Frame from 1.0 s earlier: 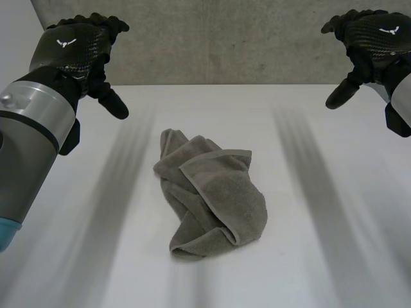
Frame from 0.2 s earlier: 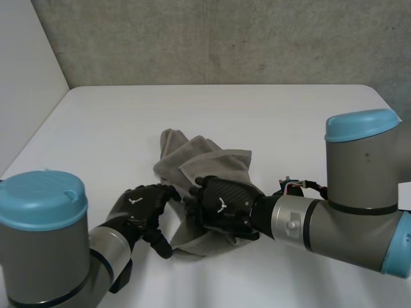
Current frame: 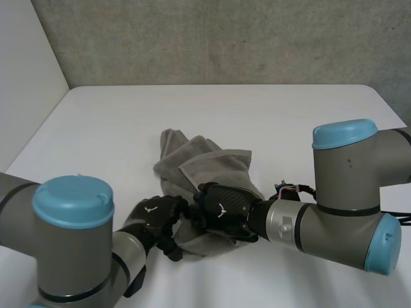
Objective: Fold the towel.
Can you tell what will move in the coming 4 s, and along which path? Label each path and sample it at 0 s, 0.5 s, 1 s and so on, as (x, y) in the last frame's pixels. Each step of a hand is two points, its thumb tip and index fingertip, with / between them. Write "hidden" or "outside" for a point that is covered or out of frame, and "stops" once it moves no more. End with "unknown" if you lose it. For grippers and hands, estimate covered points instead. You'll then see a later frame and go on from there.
gray towel: (211, 193) (211, 193) (209, 152) (204, 140) (199, 128) (189, 74) (207, 136) (214, 161) (215, 163)
left robot hand: (178, 257)/(189, 213) (180, 246)/(186, 230) (171, 122)/(176, 110) (150, 121)/(156, 107) (129, 121)/(137, 104) outside (143, 188)/(152, 166) (137, 189)/(146, 164) (133, 190)/(142, 165)
right robot hand: (207, 230)/(191, 220) (211, 218)/(202, 207) (247, 94)/(220, 58) (253, 81)/(233, 52) (259, 69)/(246, 46) outside (286, 191)/(276, 174) (297, 193)/(285, 172) (292, 205)/(283, 179)

